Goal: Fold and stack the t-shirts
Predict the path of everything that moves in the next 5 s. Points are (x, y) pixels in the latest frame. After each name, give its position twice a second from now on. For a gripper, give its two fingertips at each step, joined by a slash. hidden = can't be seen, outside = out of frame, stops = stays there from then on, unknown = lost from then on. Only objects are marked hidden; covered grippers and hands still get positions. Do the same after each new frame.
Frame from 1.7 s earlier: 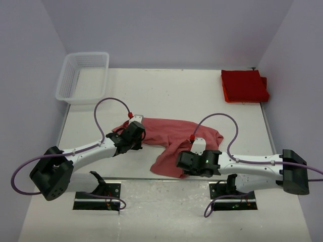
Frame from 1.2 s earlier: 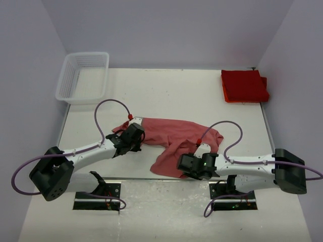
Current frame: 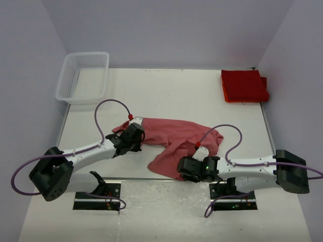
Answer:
pink t-shirt: (174, 142) (174, 142) (174, 143) (173, 142) (172, 135) (170, 116) (167, 97) (175, 109) (176, 125) (171, 123) (169, 129)
robot's left gripper: (138, 146)/(138, 146) (139, 146)/(139, 146) (138, 146)/(138, 146) (138, 146)/(138, 146) (142, 129)/(142, 129) (122, 89)/(122, 89) (79, 69)/(79, 69) (57, 63)/(57, 63) (57, 57)/(57, 57) (33, 59)/(33, 59) (40, 57)/(40, 57)
robot's right gripper: (181, 175)/(186, 177) (179, 176)/(185, 177) (180, 176)/(182, 177) (181, 176)/(181, 176) (178, 135)/(178, 135) (210, 70)/(210, 70) (255, 44)/(255, 44) (313, 68)/(313, 68) (292, 59)/(292, 59) (315, 80)/(315, 80) (309, 88)/(309, 88)

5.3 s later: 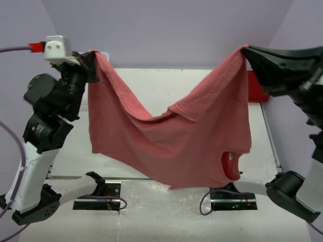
pink t-shirt: (174, 134) (187, 128) (162, 160) (161, 119) (167, 69) (159, 82) (158, 125) (161, 145) (160, 136) (159, 126) (171, 104)
robot's left gripper: (91, 51)/(91, 51) (34, 59)/(34, 59) (34, 60)/(34, 60) (124, 40)/(124, 40) (97, 22)/(97, 22) (79, 30)/(79, 30) (69, 39)/(69, 39) (120, 85)/(120, 85) (121, 92)/(121, 92) (114, 83)/(114, 83) (106, 64)/(106, 64)
robot's right gripper: (246, 45)/(246, 45) (304, 110)/(304, 110) outside (208, 36)/(208, 36) (214, 7)/(214, 7) (254, 35)/(254, 35) (281, 80)/(281, 80) (199, 49)/(199, 49) (204, 62)/(204, 62) (212, 53)/(212, 53) (226, 40)/(226, 40)

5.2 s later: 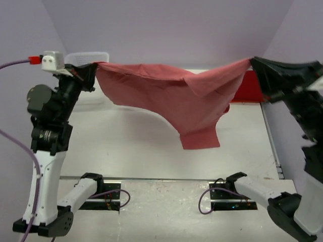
pink t-shirt: (177, 95) (172, 139) (159, 152) (150, 170) (157, 152) (161, 133) (161, 120) (159, 121) stops
robot's left gripper: (95, 63)/(95, 63) (68, 78)/(68, 78) (43, 81)/(43, 81) (25, 94)/(25, 94) (108, 64)/(108, 64) (122, 92)/(122, 92) (121, 84)/(121, 84) (112, 73)/(112, 73) (110, 80)/(110, 80) (112, 85)/(112, 85) (111, 88)/(111, 88)
robot's right gripper: (252, 54)/(252, 54) (285, 105)/(285, 105) (302, 155)/(302, 155) (308, 212)/(308, 212) (217, 43)/(217, 43) (211, 71)/(211, 71) (210, 67)/(210, 67) (202, 73)/(202, 73) (202, 93)/(202, 93) (204, 104)/(204, 104) (203, 105)/(203, 105)

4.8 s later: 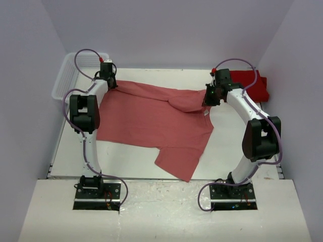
pink t-shirt: (157, 123) (157, 123) (156, 123) (156, 124) (156, 124) (156, 124) (156, 124) (157, 125) (159, 126) (162, 127) (165, 127)
robot's left gripper: (112, 86)/(112, 86) (110, 87)/(110, 87) (107, 82)/(107, 82) (107, 86)/(109, 86) (106, 87)/(118, 86) (99, 75)/(110, 73) (135, 78)/(135, 78) (141, 90)/(141, 90) (139, 96)/(139, 96) (151, 103)/(151, 103) (154, 104)/(154, 104)
robot's right gripper: (203, 105)/(203, 105) (203, 104)/(203, 104) (203, 103)/(203, 103) (201, 108)/(201, 108) (197, 120)/(207, 121) (200, 110)/(202, 111) (191, 120)/(191, 120) (184, 115)/(184, 115) (191, 116)/(191, 116) (195, 118)/(195, 118) (207, 117)/(207, 117)

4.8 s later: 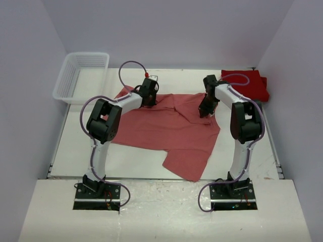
robot's left gripper: (153, 104)/(153, 104) (154, 103)/(154, 103) (153, 102)/(153, 102) (141, 98)/(141, 98) (139, 97)/(143, 97) (138, 83)/(149, 83) (186, 104)/(186, 104) (197, 110)/(197, 110) (204, 109)/(204, 109) (208, 112)/(208, 112) (193, 94)/(195, 95)
robot's right gripper: (202, 117)/(202, 117) (207, 111)/(207, 111) (203, 112)/(203, 112) (208, 107)/(208, 107) (208, 103)/(208, 103) (214, 88)/(214, 88) (222, 79)/(222, 79) (216, 92)/(216, 92) (216, 95)/(216, 95) (206, 104)/(206, 104) (201, 106)/(202, 106)

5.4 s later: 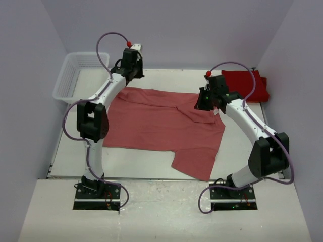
robot's left gripper: (142, 74)/(142, 74) (125, 100)/(132, 100) (122, 89)/(122, 89) (121, 92)/(121, 92) (117, 101)/(117, 101) (116, 98)/(118, 98) (124, 81)/(132, 80) (167, 108)/(172, 108) (169, 107)/(174, 108) (171, 105)/(176, 106) (172, 105)/(177, 107)
robot's right gripper: (195, 108)/(195, 108) (192, 110)/(192, 110) (190, 112)/(190, 112) (191, 112)/(191, 112) (190, 113)/(190, 113) (193, 114)/(195, 114) (196, 119)/(199, 119) (209, 119)/(213, 121) (209, 121)/(213, 123) (209, 120)/(212, 121) (210, 117)/(210, 117)

